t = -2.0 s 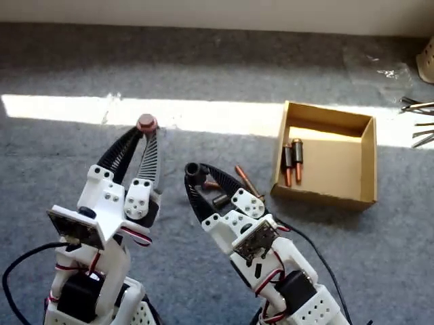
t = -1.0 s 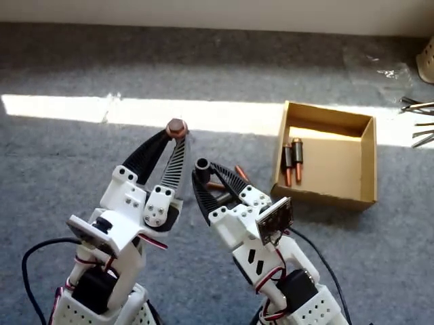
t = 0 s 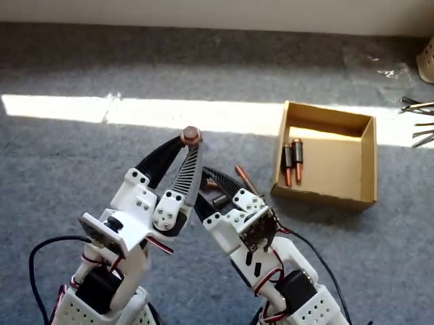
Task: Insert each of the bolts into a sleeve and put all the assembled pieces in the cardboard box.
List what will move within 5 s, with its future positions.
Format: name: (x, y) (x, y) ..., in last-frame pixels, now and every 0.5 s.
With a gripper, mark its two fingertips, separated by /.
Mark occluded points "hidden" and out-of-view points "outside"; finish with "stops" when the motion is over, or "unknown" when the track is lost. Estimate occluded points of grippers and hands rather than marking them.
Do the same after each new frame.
copper bolt: (191, 146) (192, 147) (192, 148) (194, 151) (196, 157) (197, 164) (203, 175) (211, 175) (239, 172) (272, 169) (300, 146)
black sleeve: (199, 175) (201, 175) (201, 175) (202, 175) (202, 175) (203, 175) (203, 176) (210, 172) (238, 168) (271, 165) (300, 139)
left gripper: (184, 139)/(197, 142) (184, 139)/(197, 142) (184, 139)/(197, 142) (186, 142)/(199, 144) (186, 142)/(202, 145) (182, 140)/(205, 145) (181, 139)/(212, 148) (162, 127)/(199, 136) (148, 130)/(173, 135) (138, 137)/(145, 138) (136, 142)/(140, 142)
right gripper: (191, 179)/(205, 168) (193, 178)/(207, 167) (194, 178)/(207, 167) (194, 178)/(208, 167) (195, 178)/(208, 167) (195, 178)/(209, 167) (196, 179)/(210, 168) (201, 172)/(216, 162) (229, 168)/(244, 160) (262, 166)/(278, 160) (291, 142)/(307, 140)

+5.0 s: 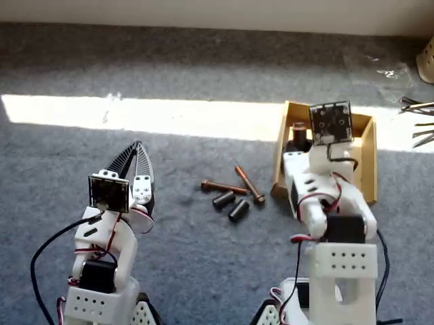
copper bolt: (300, 146) (312, 148) (315, 151) (320, 160) (320, 160) (320, 160) hidden (320, 160) stops
black sleeve: (300, 139) hidden hidden hidden hidden (320, 153) hidden (320, 153) stops
left gripper: (136, 142)/(140, 142) (123, 141)/(127, 141) (121, 141)/(125, 141) (121, 141)/(125, 141) (121, 141)/(125, 141) (121, 141)/(125, 141) (121, 141)/(125, 141) (118, 141)/(122, 141) (106, 141)/(110, 141) (102, 141)/(105, 141) (101, 141)/(104, 141)
right gripper: (291, 142)/(307, 140) (304, 143)/(320, 142) (308, 145)/(323, 145) (312, 154)/(327, 154) (311, 152)/(329, 152) (303, 142)/(323, 142) (274, 143)/(292, 139) (248, 167)/(264, 160) (240, 181)/(256, 174) (239, 197)/(254, 192) (232, 211)/(249, 211)

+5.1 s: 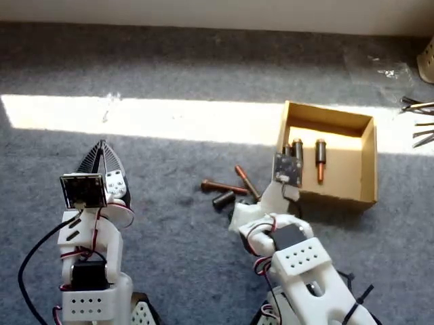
right gripper: (231, 213)/(248, 215) (224, 214)/(242, 220) (224, 214)/(242, 221) (225, 213)/(243, 220) (227, 212)/(244, 220) (230, 208)/(247, 214) (233, 205)/(250, 208) (235, 203)/(252, 204) (235, 204)/(252, 201) (235, 205)/(252, 200) (234, 208)/(250, 202)

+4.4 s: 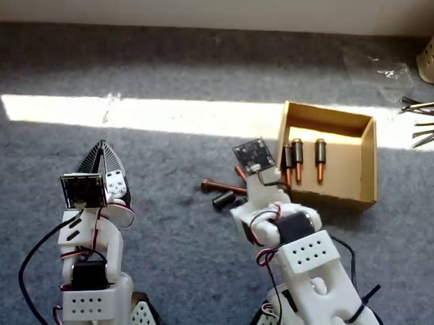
black sleeve: (239, 211) hidden hidden hidden hidden hidden (252, 184) (260, 188) (267, 193) (276, 194) (286, 193)
left gripper: (101, 141)/(104, 141) (101, 141)/(104, 141) (101, 141)/(104, 141) (102, 141)/(106, 141) (108, 142)/(112, 142) (114, 142)/(118, 142) (125, 146)/(129, 147) (144, 155)/(147, 156) (162, 163)/(165, 166) (181, 170)/(183, 174) (202, 175)/(203, 180)
right gripper: (235, 204)/(253, 199) (234, 207)/(251, 202) (232, 211)/(248, 204) (232, 212)/(247, 205) (235, 202)/(251, 195) (239, 192)/(255, 185) (243, 188)/(260, 181) (250, 191)/(268, 185) (257, 195)/(276, 190) (265, 196)/(285, 192) (275, 194)/(295, 192)

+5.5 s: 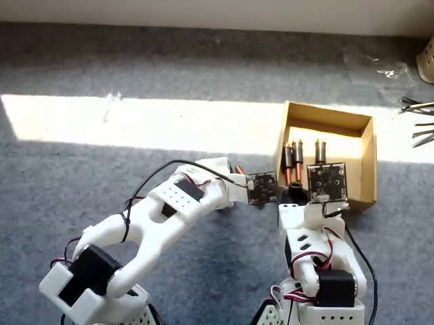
black sleeve: (296, 192) (304, 190) (310, 196) (315, 202) stops
left gripper: (212, 180)/(212, 186) (214, 181)/(212, 190) (213, 180)/(213, 192) (211, 178)/(214, 192) (205, 178)/(204, 194) (200, 178)/(197, 194) (201, 179)/(199, 193) (198, 180)/(197, 190) (180, 178)/(179, 186) (174, 174)/(173, 181) (171, 177)/(169, 185)
right gripper: (285, 193)/(304, 192) (293, 191)/(313, 192) (300, 196)/(319, 197) (305, 202)/(323, 204) stops

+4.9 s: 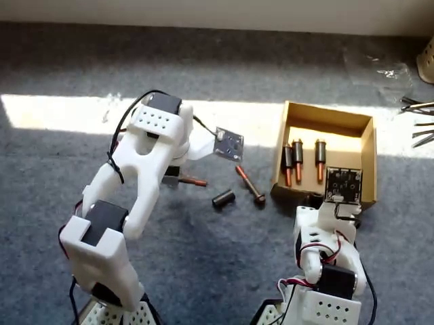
copper bolt: (184, 179) (178, 200) (183, 194) (182, 194) (182, 194) (182, 194) (182, 194) (182, 194) (181, 193) (176, 192) (176, 193)
left gripper: (172, 173)/(170, 181) (167, 192)/(165, 200) (174, 185)/(170, 192) (165, 178)/(171, 184) (157, 172)/(171, 175) (153, 185)/(174, 180) (157, 195)/(183, 179) (161, 199)/(191, 176) (163, 199)/(197, 171) (157, 195)/(188, 169) (163, 192)/(170, 184)

